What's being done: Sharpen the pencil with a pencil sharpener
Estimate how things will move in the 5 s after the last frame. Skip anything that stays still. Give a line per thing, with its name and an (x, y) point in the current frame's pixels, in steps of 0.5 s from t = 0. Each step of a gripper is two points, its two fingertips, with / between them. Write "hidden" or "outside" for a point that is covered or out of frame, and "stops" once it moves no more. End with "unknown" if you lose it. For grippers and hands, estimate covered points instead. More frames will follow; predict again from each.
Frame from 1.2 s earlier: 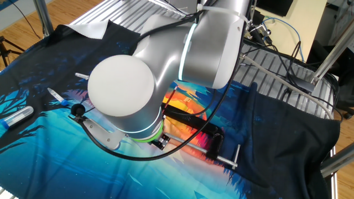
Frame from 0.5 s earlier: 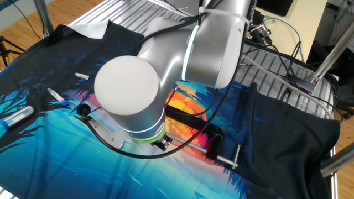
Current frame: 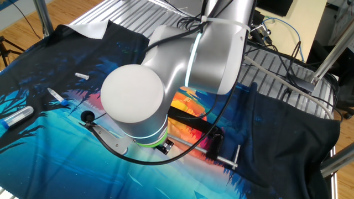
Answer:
gripper: (158, 144)/(156, 142) (157, 145)/(155, 143) (154, 145)/(152, 144) (152, 145)/(150, 144) (147, 146)/(145, 145) (144, 145)/(142, 144) (144, 145)/(142, 144) (146, 148)/(137, 142) (144, 143)/(135, 137) (143, 133)/(133, 126) (140, 118)/(131, 112)

